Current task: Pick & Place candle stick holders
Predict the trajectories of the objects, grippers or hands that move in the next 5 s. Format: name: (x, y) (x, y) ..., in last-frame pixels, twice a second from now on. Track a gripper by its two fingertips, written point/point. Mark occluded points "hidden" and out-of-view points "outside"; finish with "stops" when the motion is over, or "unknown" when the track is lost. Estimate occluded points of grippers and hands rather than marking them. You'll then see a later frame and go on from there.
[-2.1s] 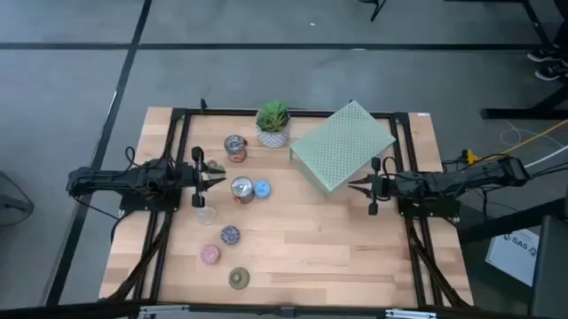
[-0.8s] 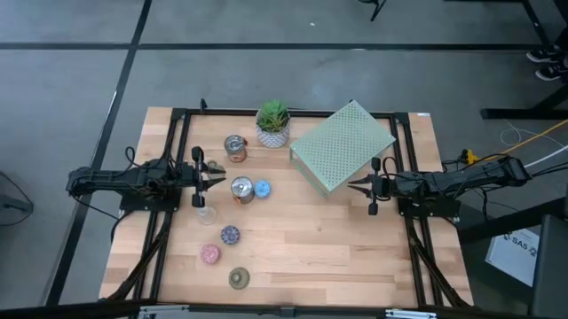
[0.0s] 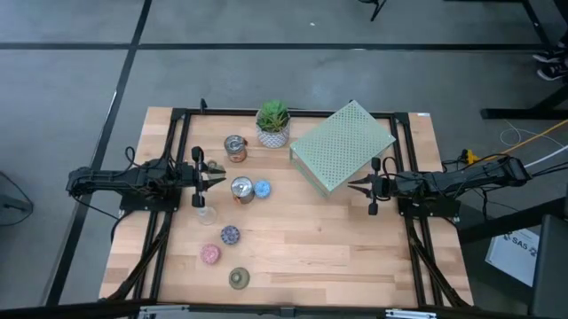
robot's right gripper: (348, 185)/(348, 184) (348, 185)/(348, 184) (349, 184)/(349, 183) (347, 189)/(347, 187) (358, 221)/(357, 219) (359, 218)/(358, 216) (361, 220)/(360, 218) (362, 205)/(362, 204) (359, 198)/(359, 196) stops

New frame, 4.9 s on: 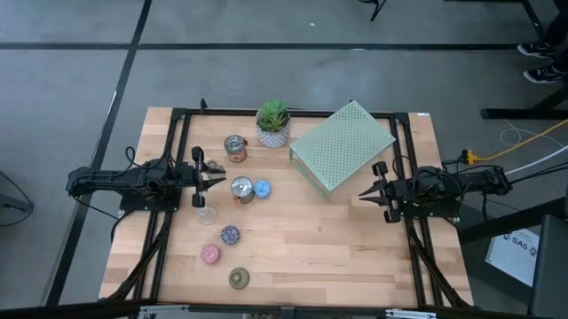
robot's left gripper: (227, 173)/(227, 178) (227, 173)/(227, 178) (227, 173)/(227, 178) (227, 173)/(227, 178) (226, 173)/(227, 178) (226, 173)/(227, 178) (226, 173)/(227, 178) (224, 164)/(224, 169) (238, 152)/(241, 159) (241, 149)/(246, 159) (239, 147)/(243, 156)

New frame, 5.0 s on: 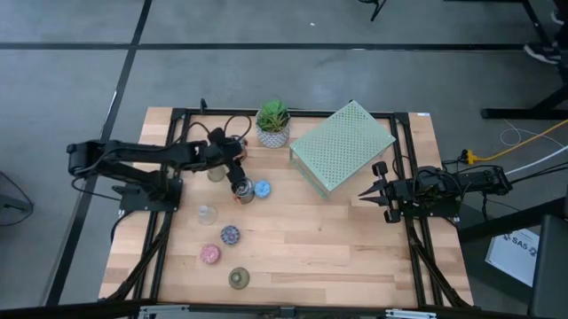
silver can with red label: (236, 149) (236, 149) (238, 151) (248, 153) (258, 155) (269, 156) (288, 148) (314, 136) (318, 147) (320, 144) (325, 139)
robot's left gripper: (239, 147)/(243, 156) (241, 152)/(243, 158) (242, 157)/(242, 157) (248, 159)/(248, 159) (255, 158)/(255, 158) (269, 161)/(269, 161) (289, 151)/(289, 151) (314, 142)/(314, 142) (317, 151)/(317, 151) (321, 150)/(321, 150) (328, 147)/(328, 147)

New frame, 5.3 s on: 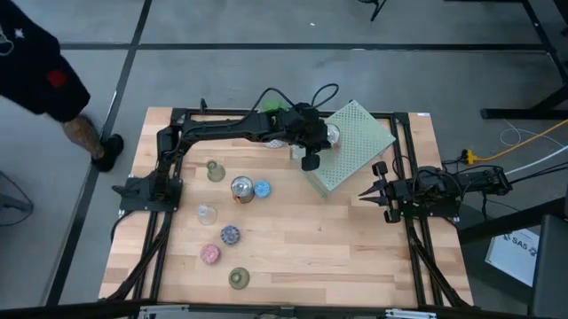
silver can with red label: (328, 136) (329, 133) (330, 129) (330, 127) (330, 127) (330, 127) (330, 127) (330, 127) (333, 126) (339, 122) (346, 118)
robot's left gripper: (330, 144)/(330, 147) (325, 138)/(325, 148) (312, 141)/(312, 148) (291, 142)/(293, 148) (293, 150)/(294, 160) (304, 143)/(307, 154) (321, 134)/(324, 141) (320, 132)/(321, 133) (324, 131)/(324, 132) (335, 129)/(335, 130) (339, 126)/(339, 126)

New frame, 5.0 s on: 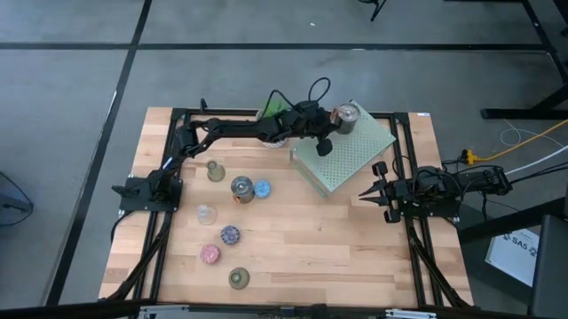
silver can with orange label: (242, 190) (242, 190) (242, 190) (242, 190) (242, 190) (242, 190) (243, 189) (244, 189) (245, 189) (253, 186) (272, 168)
light blue round candle: (262, 188) (262, 188) (262, 188) (262, 188) (262, 188) (262, 188) (262, 188) (263, 188) (263, 188) (270, 187) (273, 187)
robot's left gripper: (339, 126)/(339, 126) (341, 120)/(341, 120) (333, 131)/(333, 131) (304, 149)/(304, 149) (269, 184)/(269, 184) (257, 192)/(259, 201) (249, 193)/(251, 203) (248, 191)/(250, 197) (248, 194)/(248, 195) (255, 191)/(255, 191) (274, 173)/(274, 173)

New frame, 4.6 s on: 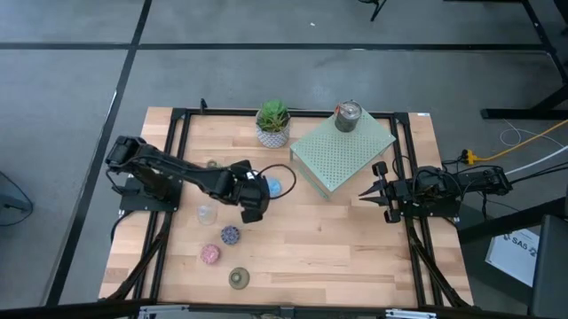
silver can with orange label: (255, 185) (276, 164) (303, 148) (321, 145) (333, 143) (332, 144) (330, 142) (330, 142) (331, 142) (335, 141) (344, 138)
robot's left gripper: (258, 188)/(258, 188) (277, 168)/(277, 168) (300, 151)/(300, 152) (331, 146)/(331, 147) (335, 148)/(335, 148) (335, 150)/(335, 150) (335, 143)/(335, 146) (318, 142)/(317, 149) (315, 147)/(315, 151) (329, 143)/(329, 146) (335, 144)/(335, 147)

